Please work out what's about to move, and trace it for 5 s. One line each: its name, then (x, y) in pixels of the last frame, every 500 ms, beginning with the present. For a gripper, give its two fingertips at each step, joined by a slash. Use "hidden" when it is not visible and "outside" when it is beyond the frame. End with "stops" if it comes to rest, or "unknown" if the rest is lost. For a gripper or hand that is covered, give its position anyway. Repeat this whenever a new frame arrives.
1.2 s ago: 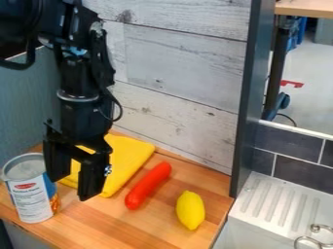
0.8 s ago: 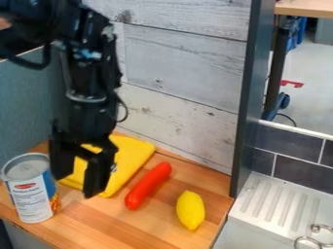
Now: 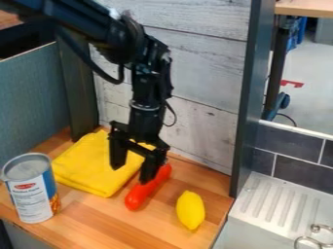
red toy sausage: (148, 186) (149, 187) (150, 188) (136, 176) (113, 154) (79, 129) (25, 115) (6, 133) (11, 145) (15, 154) (14, 161)
black robot gripper: (117, 167)/(146, 182) (126, 177)/(153, 190) (136, 186)/(159, 198) (124, 178)/(146, 188) (97, 157)/(121, 167) (62, 134)/(86, 142) (12, 120)/(32, 127) (0, 137)/(9, 144) (0, 151)/(15, 158) (1, 160)/(21, 168) (1, 167)/(22, 175)

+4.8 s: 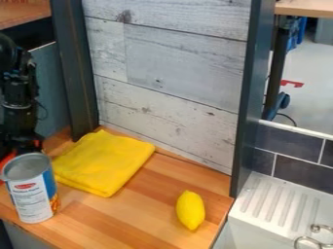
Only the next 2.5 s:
red toy sausage: (16, 159) (11, 165) (8, 175) (7, 175) stops
black robot gripper: (2, 164)/(24, 172) (0, 171)/(20, 179) (0, 175)/(21, 187) (0, 160)/(22, 173) (0, 146)/(24, 158) (0, 135)/(25, 147)

